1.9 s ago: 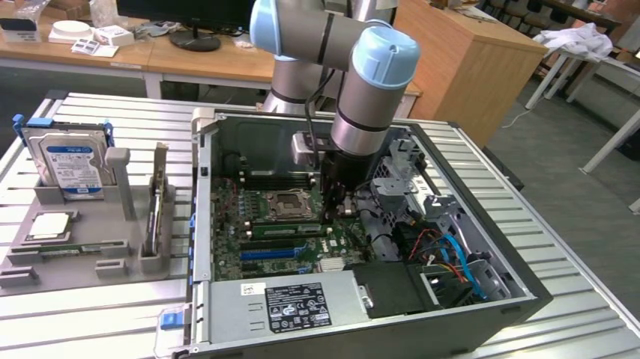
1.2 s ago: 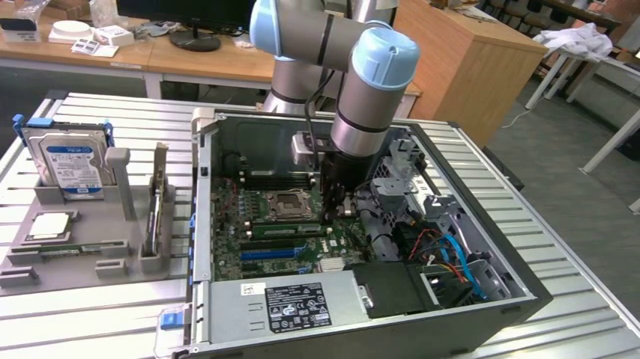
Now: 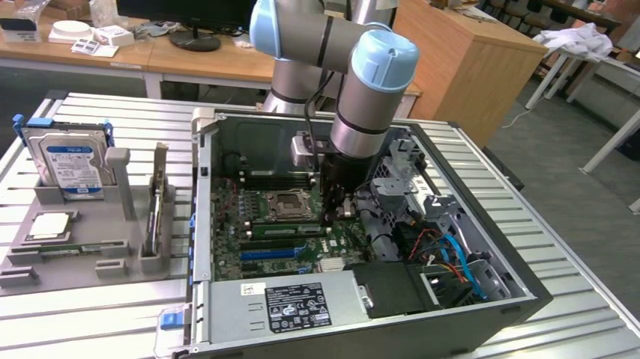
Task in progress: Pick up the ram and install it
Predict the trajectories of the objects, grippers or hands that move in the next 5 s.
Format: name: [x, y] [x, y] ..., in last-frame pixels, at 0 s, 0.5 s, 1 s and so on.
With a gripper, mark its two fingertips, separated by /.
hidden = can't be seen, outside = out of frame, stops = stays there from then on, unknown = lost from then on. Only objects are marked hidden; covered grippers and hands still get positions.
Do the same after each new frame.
black robot gripper: [326, 226]/[326, 223] [326, 226]/[326, 223] [326, 226]/[326, 223] [326, 226]/[326, 223] [326, 225]/[326, 222] [327, 223]/[327, 220] [328, 221]/[328, 218] [327, 219]/[327, 216] [326, 219]/[326, 216] [318, 220]/[318, 217] [310, 220]/[310, 217]

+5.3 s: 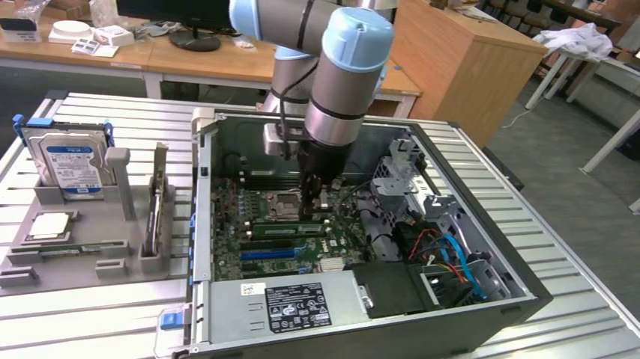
black robot gripper: [305, 220]/[305, 217] [296, 220]/[296, 217] [288, 221]/[288, 218] [281, 221]/[281, 218] [280, 221]/[280, 218] [279, 222]/[279, 219] stops

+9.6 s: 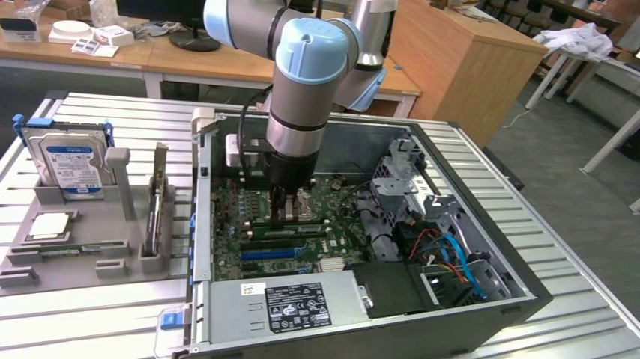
black robot gripper: [277, 228]/[277, 225] [277, 228]/[277, 225] [277, 227]/[277, 224] [277, 226]/[277, 223] [277, 226]/[277, 223] [278, 223]/[278, 220] [278, 219]/[278, 216] [279, 215]/[279, 212] [280, 211]/[280, 208] [282, 207]/[282, 204] [283, 202]/[283, 199]

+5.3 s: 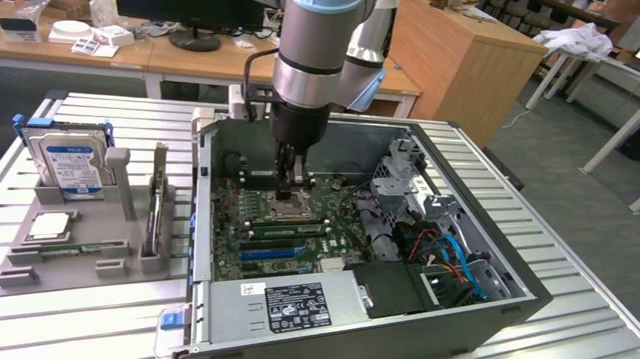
black robot gripper: [283, 199]/[283, 196] [284, 195]/[284, 192] [292, 191]/[292, 188] [303, 191]/[303, 188] [310, 191]/[310, 188] stops

